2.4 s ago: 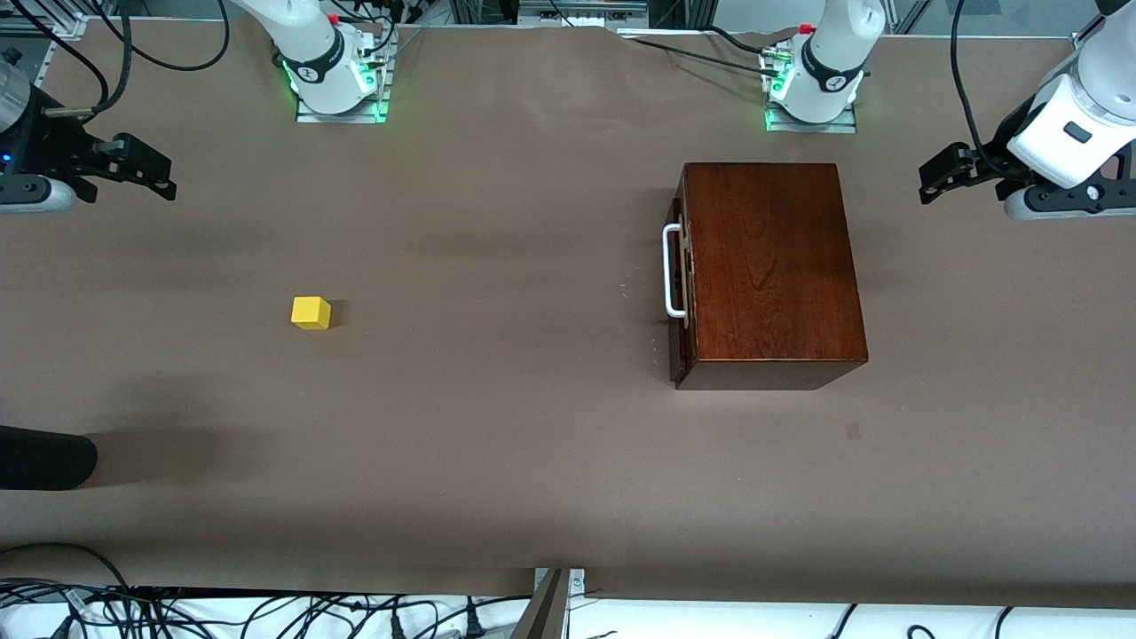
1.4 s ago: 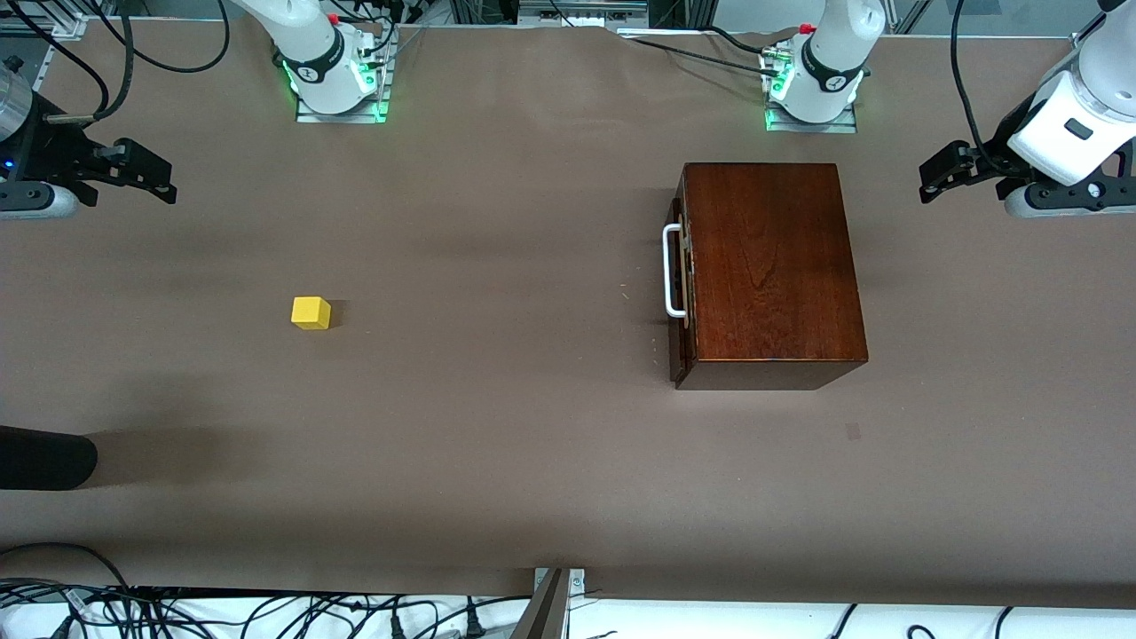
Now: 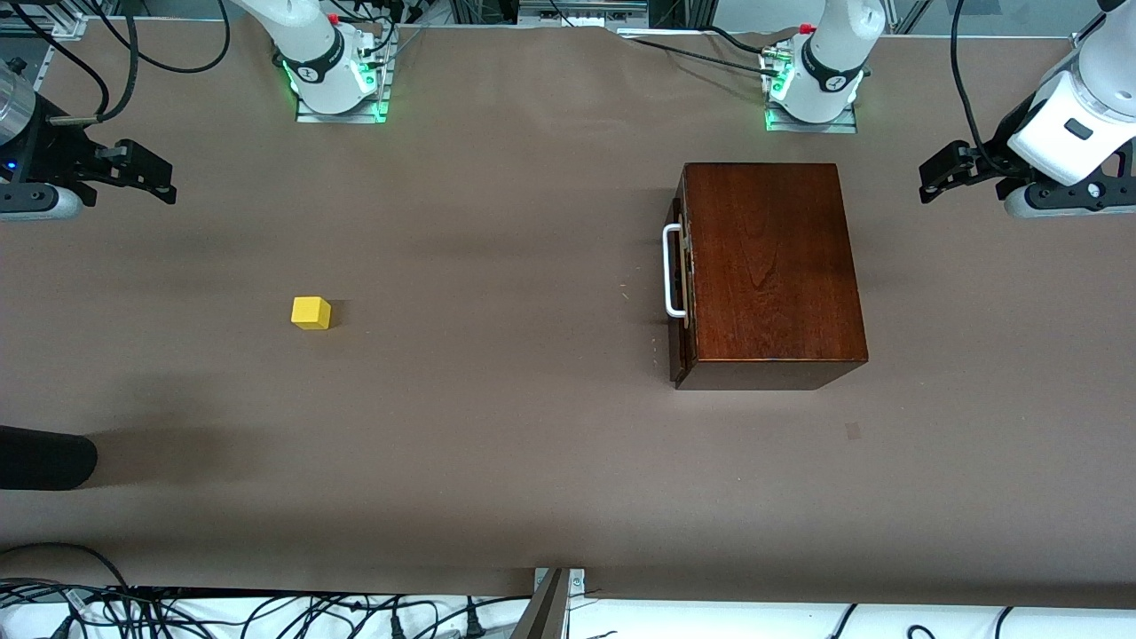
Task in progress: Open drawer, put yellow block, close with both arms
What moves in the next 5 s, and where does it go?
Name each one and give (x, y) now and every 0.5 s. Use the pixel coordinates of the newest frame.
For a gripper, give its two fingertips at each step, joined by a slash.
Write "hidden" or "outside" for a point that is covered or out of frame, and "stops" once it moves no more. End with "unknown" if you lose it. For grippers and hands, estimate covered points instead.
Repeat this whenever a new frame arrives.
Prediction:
robot's left gripper: (925, 195)/(997, 191) (925, 195)/(997, 191) (925, 195)/(997, 191) (923, 194)/(995, 191) (893, 192)/(966, 192) (785, 206)/(854, 204) (654, 231)/(714, 228) (621, 249)/(675, 245) (616, 266)/(668, 264) (619, 275)/(670, 273) (622, 280)/(672, 278)

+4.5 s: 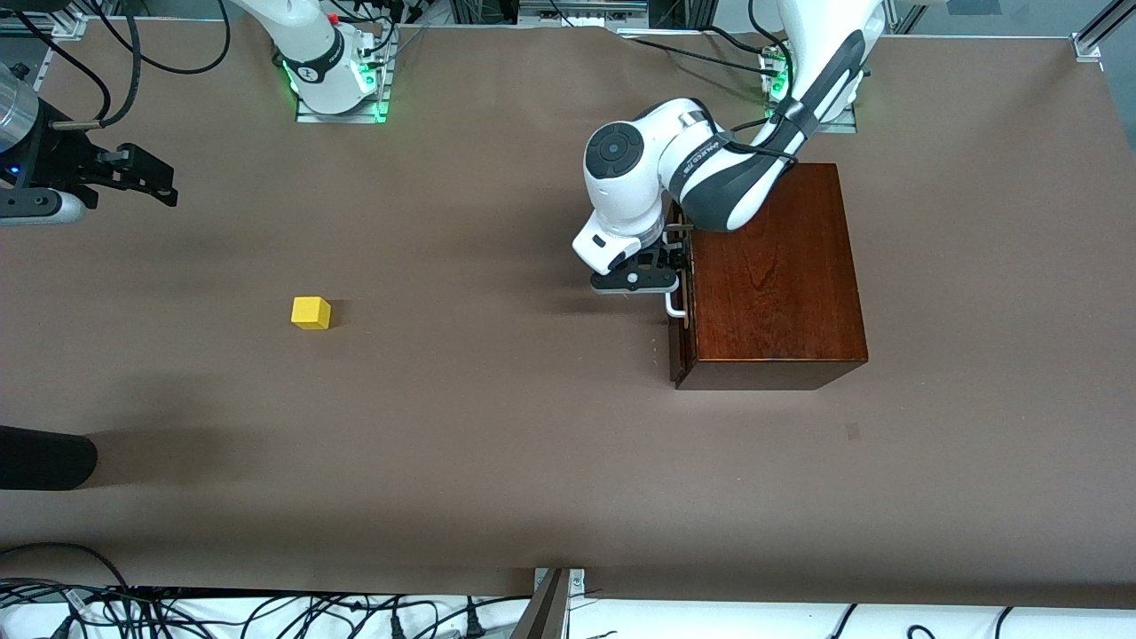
wooden drawer with white handle: (744, 272) (744, 272) (744, 272) (734, 272) (714, 272) (694, 272) (675, 272) (664, 272) stops
robot's left gripper: (620, 276)/(670, 274) (621, 280)/(672, 278) (621, 281)/(670, 277) (611, 276)/(659, 272) (582, 267)/(630, 264) (571, 269)/(619, 264) (551, 268)/(599, 263) (541, 268)/(589, 263) (542, 261)/(590, 255) (539, 232)/(590, 224) (616, 229)/(676, 216)
robot's right gripper: (99, 201)/(172, 200) (99, 201)/(172, 200) (99, 201)/(172, 200) (99, 201)/(172, 200) (103, 198)/(175, 196) (105, 199)/(177, 197) (122, 201)/(191, 199) (195, 263)/(257, 261) (237, 289)/(292, 287) (266, 305)/(316, 302) (283, 314)/(330, 312)

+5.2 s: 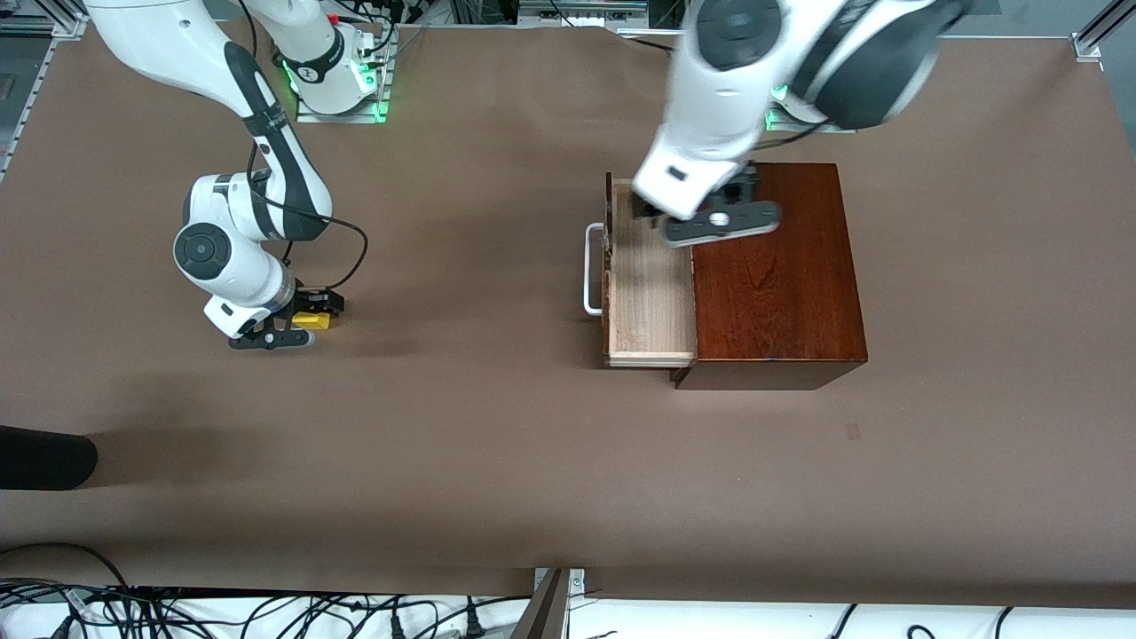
yellow block: (311, 312) (311, 312) (310, 312) (300, 301) (276, 270) (343, 247) (455, 239) (542, 245) (588, 253) (631, 260) (648, 270)
robot's left gripper: (656, 221)/(720, 210) (784, 197)/(854, 194) (902, 176)/(974, 178) (911, 175)/(983, 178) (903, 180)/(975, 184) (923, 187)/(996, 188) (926, 202)/(999, 203) (921, 210)/(995, 212) stops
robot's right gripper: (284, 314)/(331, 312) (287, 313)/(332, 312) (297, 314)/(324, 313) (285, 303)/(313, 302) (251, 268)/(286, 267) (314, 241)/(350, 244) (445, 225)/(479, 235) (530, 231)/(557, 251) (589, 234)/(604, 262) (631, 248)/(638, 276) (648, 261)/(653, 287)

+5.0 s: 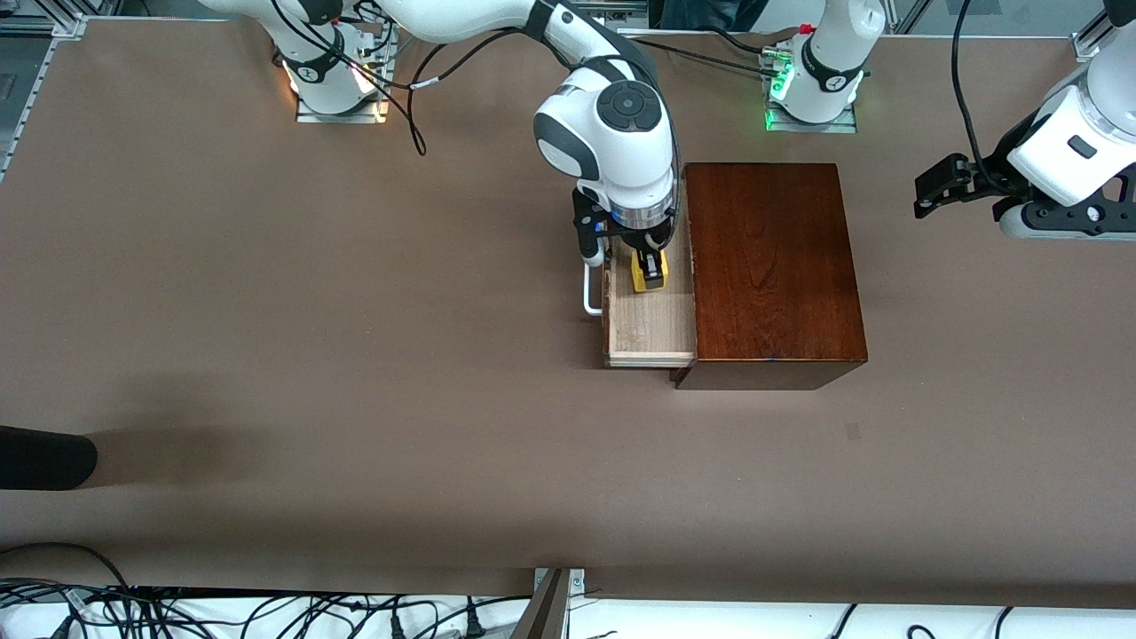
robot's left gripper: (919, 210)/(993, 212) (919, 210)/(993, 212) (918, 210)/(992, 212) (910, 208)/(984, 212) (899, 206)/(973, 211) (879, 198)/(954, 206) (857, 204)/(929, 214) (778, 199)/(848, 194) (656, 211)/(713, 187) (573, 236)/(616, 202) (523, 248)/(552, 218)
robot's right gripper: (647, 260)/(652, 287) (652, 260)/(658, 285) (650, 255)/(657, 289) (649, 251)/(659, 294) (630, 236)/(642, 282) (561, 219)/(596, 263) (394, 230)/(445, 267) (249, 223)/(316, 245) (157, 221)/(226, 226) (127, 221)/(193, 219) (111, 231)/(178, 225)

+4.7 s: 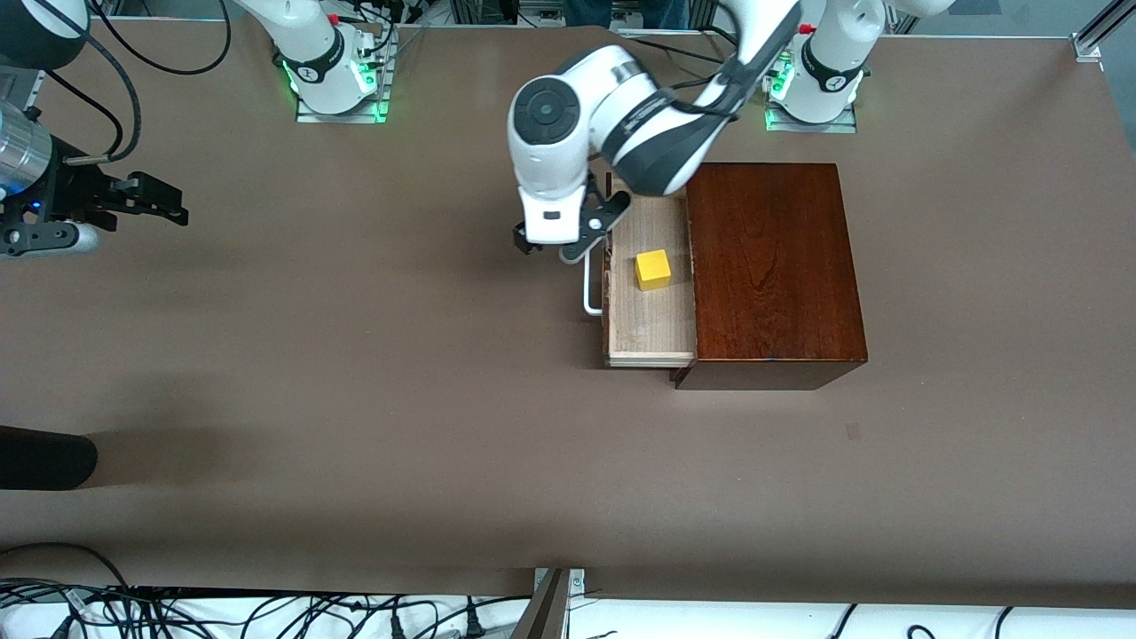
yellow block: (653, 270) (653, 270) (653, 270) (653, 270) (668, 271) (683, 272) hidden hidden hidden hidden hidden
wooden drawer with white handle: (664, 272) (664, 272) (664, 272) (664, 272) (680, 272) (697, 272) (737, 272) stops
robot's left gripper: (536, 245)/(573, 208) (534, 249)/(550, 233) (563, 265)/(563, 264) (575, 273)/(576, 272) (577, 274)/(578, 273) (607, 277)/(608, 276) (653, 287)/(654, 287) (642, 276)/(648, 271) (662, 262)/(706, 236) (793, 230)/(856, 213) (902, 202)/(970, 200)
robot's right gripper: (117, 224)/(183, 219) (115, 237)/(182, 230) (128, 248)/(197, 238) (120, 250)/(188, 239) (123, 248)/(191, 235) (120, 244)/(188, 232) (119, 237)/(187, 226) (114, 236)/(183, 224) (111, 234)/(180, 223) (110, 231)/(179, 219) (101, 228)/(171, 217)

